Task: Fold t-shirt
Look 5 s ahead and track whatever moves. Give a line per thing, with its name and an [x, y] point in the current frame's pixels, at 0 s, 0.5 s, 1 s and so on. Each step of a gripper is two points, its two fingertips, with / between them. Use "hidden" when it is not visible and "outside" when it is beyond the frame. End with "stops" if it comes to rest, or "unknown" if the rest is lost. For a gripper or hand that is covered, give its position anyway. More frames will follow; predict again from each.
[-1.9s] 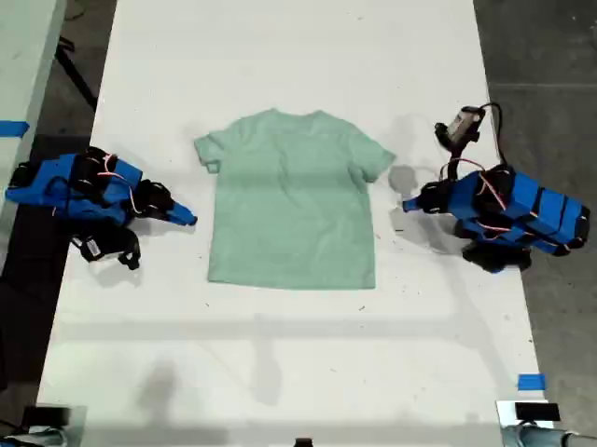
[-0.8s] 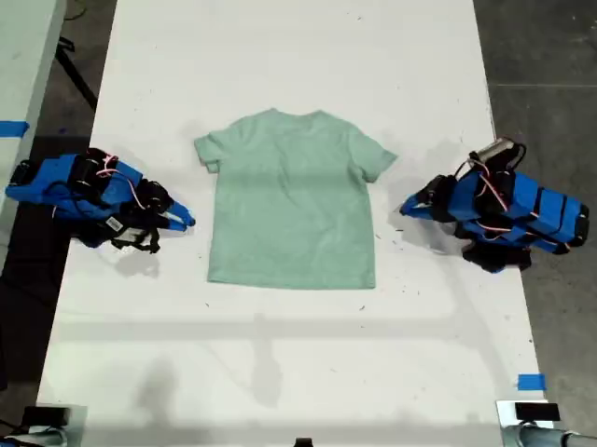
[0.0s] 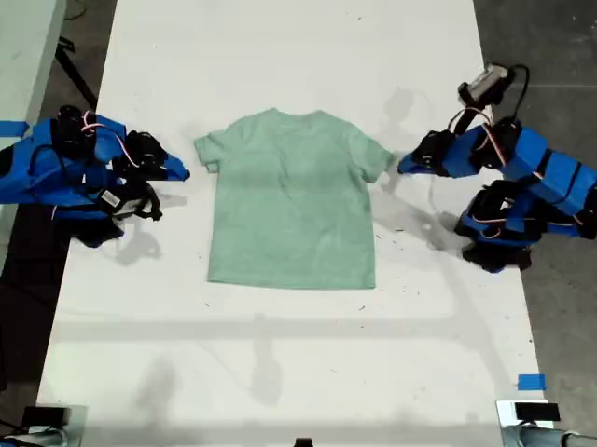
robot's left gripper: [186, 180]/[186, 180] [189, 126]/[189, 126] [191, 117]/[209, 111] [191, 118]/[211, 111] [191, 118]/[211, 111] [191, 118]/[211, 111] [191, 118]/[211, 111] [192, 120]/[213, 114] [192, 124]/[213, 118] [204, 130]/[225, 126] [208, 143]/[227, 140]
robot's right gripper: [403, 170]/[403, 170] [405, 125]/[405, 125] [409, 121]/[387, 117] [411, 143]/[389, 142] [408, 158]/[389, 159] [410, 153]/[408, 153] [369, 131]/[368, 131] [322, 151]/[321, 151] [314, 154]/[298, 151] [352, 125]/[340, 123] [371, 132]/[361, 130]

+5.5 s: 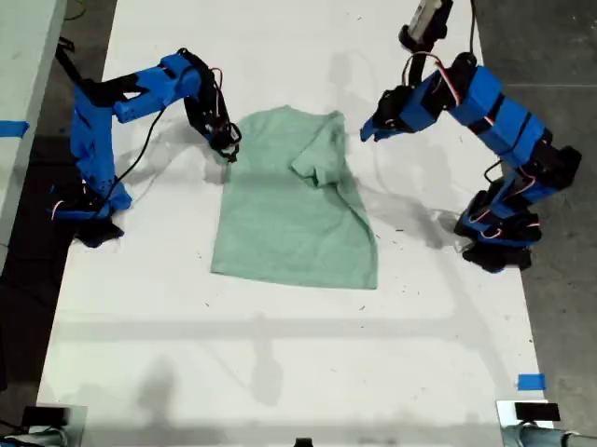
mint green t-shirt: [292, 199] [271, 185] [261, 179] [266, 182] [266, 182] [266, 182] [266, 182] [266, 182] [267, 181] [268, 181] [280, 187]
robot's left gripper: [211, 139]/[213, 139] [190, 104]/[191, 103] [228, 104]/[229, 104] [270, 122]/[271, 121] [268, 111]/[286, 109] [240, 144]/[259, 146] [230, 171]/[248, 173] stops
robot's right gripper: [375, 137]/[367, 135] [378, 140]/[372, 139] [381, 146]/[376, 145] [381, 154]/[376, 153] [379, 167]/[368, 165] [369, 183]/[350, 183] [361, 207]/[342, 210] [354, 218]/[336, 221] [348, 221]/[343, 222] [343, 220]/[342, 220] [360, 220]/[359, 220]

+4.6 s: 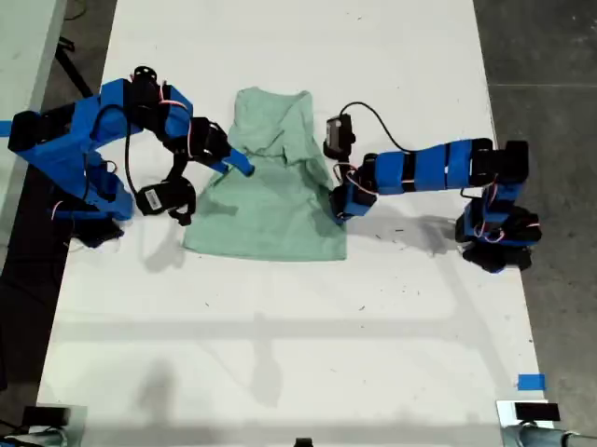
mint green t-shirt: [268, 181] [284, 188] [278, 187] [274, 186] [273, 186] [273, 186] [273, 186] [268, 188] [258, 190] [261, 190] [267, 191]
robot's left gripper: [230, 171]/[247, 174] [227, 172]/[244, 175] [224, 171]/[240, 174] [223, 172]/[240, 175] [222, 173]/[239, 176] [217, 175]/[234, 178] [192, 208]/[209, 210] [204, 218]/[221, 221] [200, 221]/[201, 222] [204, 200]/[204, 200] [249, 223]/[250, 223]
robot's right gripper: [342, 219]/[342, 219] [361, 220]/[360, 220] [328, 212]/[327, 212] [303, 230]/[302, 230] [308, 218]/[287, 218] [343, 196]/[339, 196] [374, 192]/[373, 192] stops

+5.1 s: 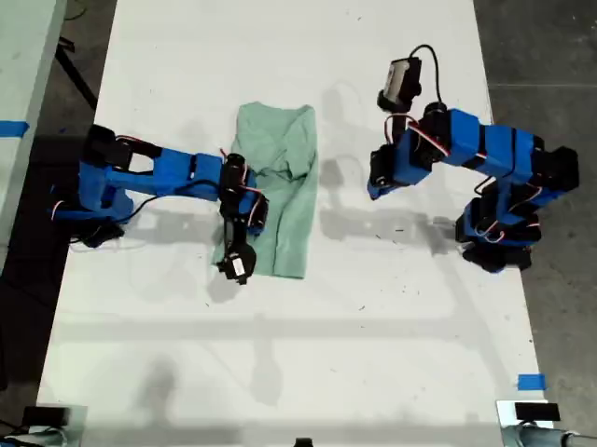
mint green t-shirt: [269, 191] [270, 192] [270, 192] [270, 192] [270, 192] [270, 192] [270, 191] [274, 198] [279, 214] [282, 197] [285, 180]
robot's left gripper: [256, 230]/[256, 230] [258, 236]/[275, 241] [220, 224]/[241, 234] [207, 247]/[224, 254] [213, 248]/[230, 256] [212, 256]/[229, 265] [221, 258]/[222, 258] [227, 269]/[228, 270] [226, 283]/[227, 284] [239, 179]/[240, 180] [244, 150]/[256, 154]
robot's right gripper: [376, 194]/[376, 194] [376, 194]/[376, 194] [361, 208]/[361, 208] [319, 237]/[319, 238] [310, 248]/[292, 253] [310, 260]/[293, 266] [304, 264]/[303, 265] [319, 275]/[317, 276] [318, 276]/[317, 277] [315, 189]/[313, 190] [323, 165]/[316, 165]

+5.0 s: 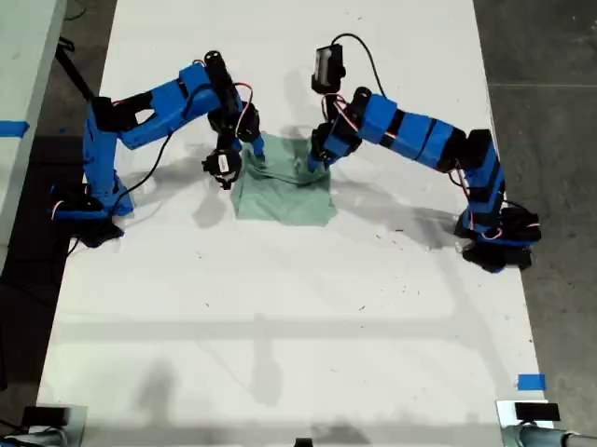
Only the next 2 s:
robot's left gripper: [244, 150]/[256, 154] [217, 94]/[239, 94] [189, 126]/[206, 123] [188, 182]/[190, 181] [190, 206]/[192, 205]
robot's right gripper: [323, 165]/[316, 165] [375, 112]/[357, 110] [435, 143]/[426, 140] [414, 204]/[414, 204] [407, 210]/[406, 210]

